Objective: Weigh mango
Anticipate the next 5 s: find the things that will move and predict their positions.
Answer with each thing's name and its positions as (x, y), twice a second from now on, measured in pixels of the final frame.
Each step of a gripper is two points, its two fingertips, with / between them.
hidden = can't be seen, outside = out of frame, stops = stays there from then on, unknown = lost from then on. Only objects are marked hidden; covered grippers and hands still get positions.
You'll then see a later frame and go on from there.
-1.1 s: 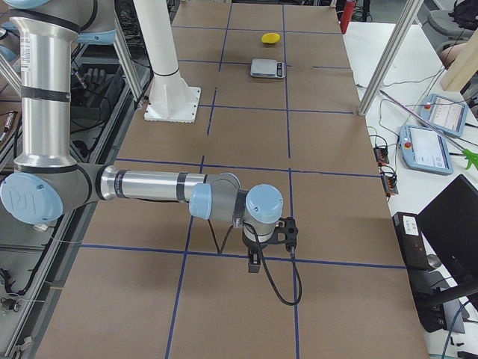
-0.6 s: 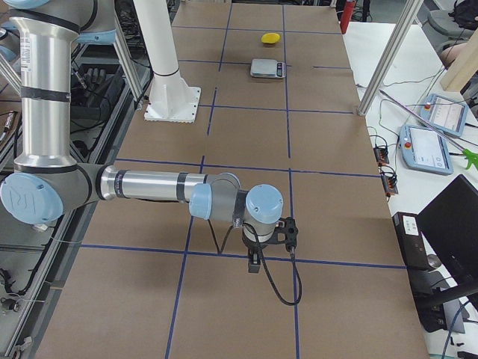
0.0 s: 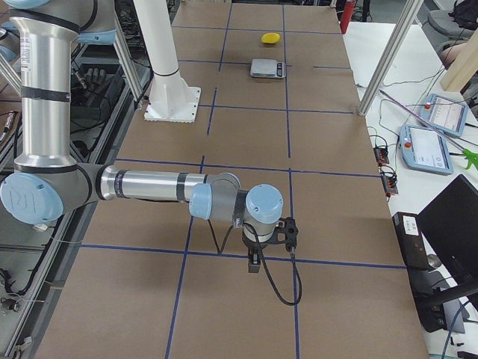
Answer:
yellow mango: (270, 38) (270, 38) (270, 38) (270, 38) (271, 37) (273, 36) (270, 46) (267, 55) (264, 59) stops
right gripper: outside (274, 14)/(274, 10) (273, 21)/(273, 17) (271, 33)/(272, 29) (270, 38)/(271, 34) (270, 40)/(271, 35) (267, 50)/(269, 45) (265, 59)/(267, 54) (263, 63)/(266, 58) outside outside

